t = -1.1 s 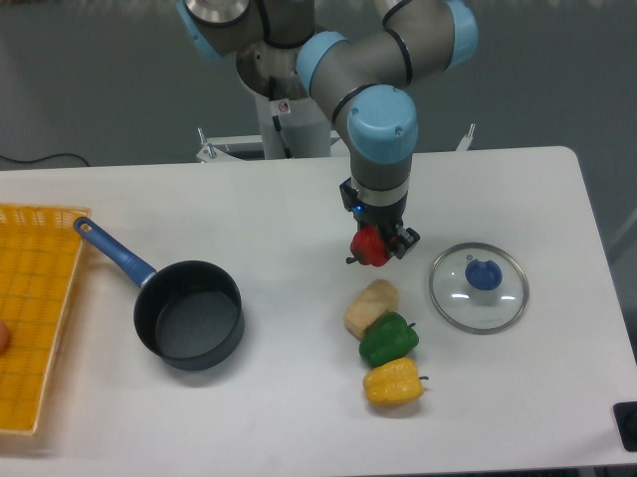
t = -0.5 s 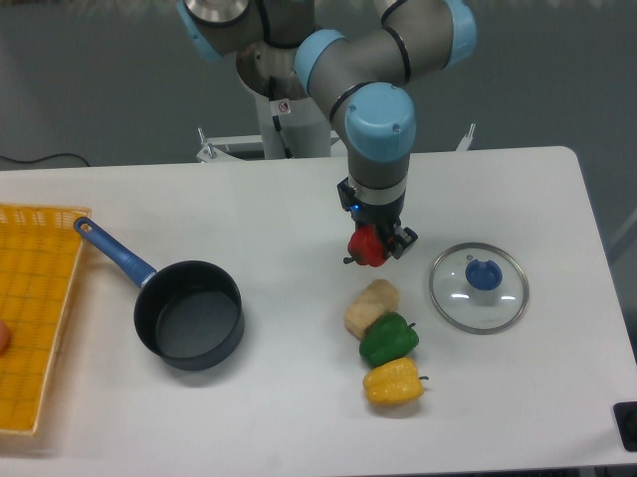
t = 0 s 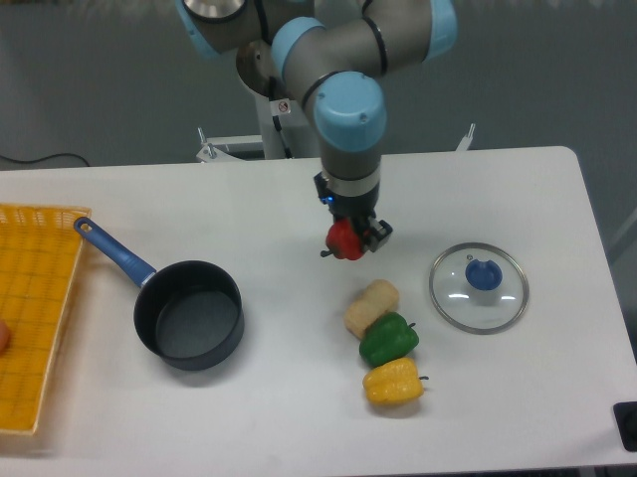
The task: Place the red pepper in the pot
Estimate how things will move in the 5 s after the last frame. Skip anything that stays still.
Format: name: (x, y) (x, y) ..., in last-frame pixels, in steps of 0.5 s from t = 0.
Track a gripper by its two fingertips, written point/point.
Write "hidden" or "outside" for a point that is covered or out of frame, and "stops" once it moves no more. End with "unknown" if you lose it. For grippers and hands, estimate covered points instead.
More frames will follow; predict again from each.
red bell pepper: (344, 240) (279, 250) (237, 268) (204, 292) (195, 303) (193, 310) (192, 314) (193, 316) stops
gripper: (362, 241)/(351, 230) (300, 251)/(288, 240) (233, 268)/(221, 258) (212, 294)/(199, 285) (204, 309)/(191, 300) (205, 312)/(193, 303) (203, 315)/(191, 306) (203, 319)/(191, 310) (203, 319)/(191, 311) (207, 322)/(186, 307) (212, 324)/(183, 303)

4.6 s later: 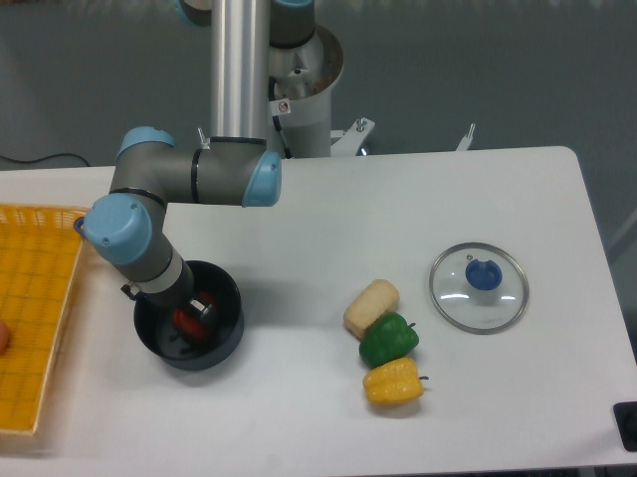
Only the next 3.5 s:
gripper: (208, 323)/(184, 306) (212, 324)/(182, 303) (212, 324)/(182, 302) (209, 320)/(178, 299) (205, 315)/(173, 293) (205, 302)/(171, 281) (242, 286)/(198, 265) (326, 265)/(279, 241)

